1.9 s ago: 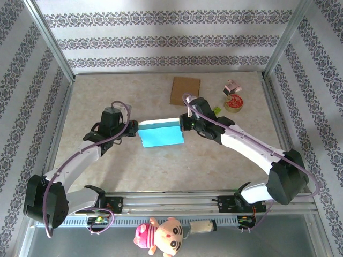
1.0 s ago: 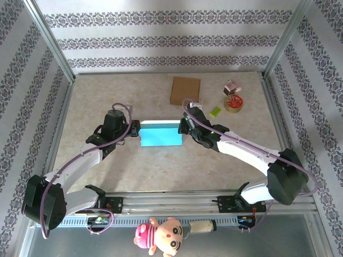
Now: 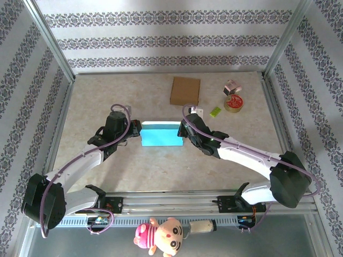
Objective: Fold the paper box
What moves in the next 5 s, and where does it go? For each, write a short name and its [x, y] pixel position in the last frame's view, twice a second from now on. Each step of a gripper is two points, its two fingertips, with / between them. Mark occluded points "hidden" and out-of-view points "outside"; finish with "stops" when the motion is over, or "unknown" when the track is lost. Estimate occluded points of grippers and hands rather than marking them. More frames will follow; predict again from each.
blue paper box: [162, 134] [161, 136] [161, 137] [161, 137] [161, 137] [161, 138] [160, 139] [159, 135] [159, 127] stops
robot's left gripper: [140, 124]/[140, 124] [139, 128]/[139, 128] [139, 130]/[139, 130] [140, 131]/[140, 131] [140, 131]/[140, 131] [132, 148]/[141, 147] [129, 137]/[137, 134] [129, 133]/[136, 130] [130, 131]/[137, 127] [129, 115]/[137, 112] [132, 114]/[139, 111]
robot's right gripper: [183, 124]/[183, 124] [183, 127]/[183, 127] [183, 129]/[183, 129] [183, 131]/[183, 131] [183, 131]/[183, 131] [183, 132]/[183, 132] [181, 133]/[183, 133] [178, 135]/[184, 133] [176, 134]/[184, 132] [176, 117]/[188, 116] [175, 130]/[182, 130]

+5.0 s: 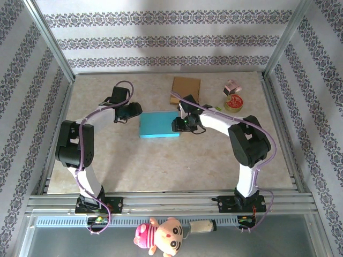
robot's left gripper: [132, 114]/[139, 111] [131, 114]/[139, 111] [132, 122]/[139, 119] [134, 107]/[143, 108] [134, 103]/[144, 104] [132, 117]/[142, 115] [133, 116]/[143, 115] [132, 119]/[142, 119] [132, 131]/[142, 129] [137, 127]/[144, 125] [141, 123]/[144, 122]
robot's right gripper: [175, 129]/[182, 129] [174, 137]/[180, 137] [174, 141]/[179, 139] [176, 141]/[181, 139] [176, 142]/[183, 139] [173, 125]/[183, 124] [172, 134]/[180, 133] [169, 135]/[175, 131] [170, 137]/[176, 133] stops

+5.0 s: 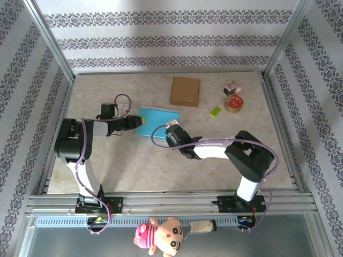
blue paper box: [158, 123] [161, 115] [167, 114] [172, 120] [172, 121] [173, 121] [170, 127] [170, 130] stops
robot's left gripper: [141, 123]/[144, 122] [143, 116]/[145, 116] [150, 111]/[152, 114] [153, 113]/[154, 117] [153, 114]/[155, 118] [144, 108]/[150, 117] [124, 108]/[135, 110] [125, 111]/[136, 113] [126, 113]/[137, 114] [129, 113]/[137, 112] [141, 125]/[146, 124]
robot's right gripper: [170, 137]/[177, 134] [174, 141]/[185, 135] [185, 114]/[198, 98] [179, 121]/[181, 103] [176, 123]/[177, 115] [176, 120]/[176, 114] [172, 130]/[172, 124] [171, 135]/[171, 124] [170, 133]/[169, 119] [166, 125]/[169, 110] [193, 116]/[202, 114]

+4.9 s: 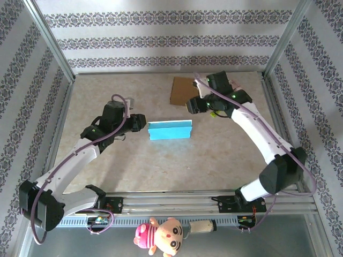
robot's left gripper: [139, 120]/[145, 119] [144, 126]/[149, 126] [145, 126]/[150, 126] [144, 126]/[150, 126] [145, 123]/[149, 124] [146, 124]/[151, 124] [146, 127]/[149, 127] [147, 127]/[147, 127] stops
robot's right gripper: [188, 106]/[198, 102] [193, 120]/[200, 120] [191, 122]/[194, 121] [190, 122]/[190, 122] [190, 122]/[190, 122] [190, 122]/[190, 122] [190, 122]/[190, 122] [190, 122]/[190, 122] [189, 122]/[190, 122] [188, 122]/[192, 121] [187, 118]/[195, 118]

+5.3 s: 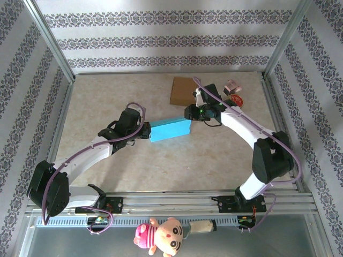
robot's left gripper: [149, 128]/[149, 128] [140, 137]/[147, 136] [141, 126]/[148, 122] [146, 125]/[149, 124] stops
robot's right gripper: [186, 115]/[191, 115] [185, 113]/[190, 113] [185, 114]/[191, 113] [184, 117]/[192, 116] [183, 118]/[191, 119] [189, 120]/[194, 122] [189, 122]/[194, 124] [189, 124]/[194, 126] [189, 125]/[195, 127] [190, 126]/[194, 128] [190, 128]/[193, 129]

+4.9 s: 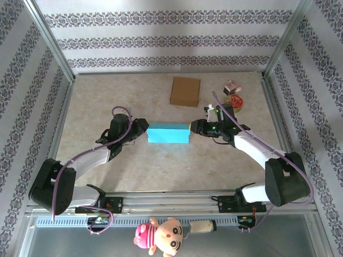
blue paper box: [169, 133] [168, 135] [169, 135] [169, 131] [168, 132] [170, 143] [172, 152] [170, 147] [160, 119] [151, 110] [151, 110]
robot's left gripper: [146, 124]/[148, 123] [145, 133]/[148, 132] [136, 131]/[145, 127] [139, 132]/[148, 126] [144, 129]/[150, 125] [147, 132]/[149, 130] [138, 149]/[147, 145] [152, 159]/[161, 156] [141, 122]/[147, 119] [131, 113]/[139, 108] [117, 104]/[130, 99]
robot's right gripper: [190, 128]/[194, 130] [190, 126]/[194, 127] [191, 123]/[195, 124] [191, 123]/[196, 124] [190, 124]/[195, 124] [189, 126]/[194, 126] [197, 147]/[210, 148] [184, 154]/[193, 155] [170, 127]/[178, 130] [158, 119]/[170, 123] [181, 100]/[199, 102]

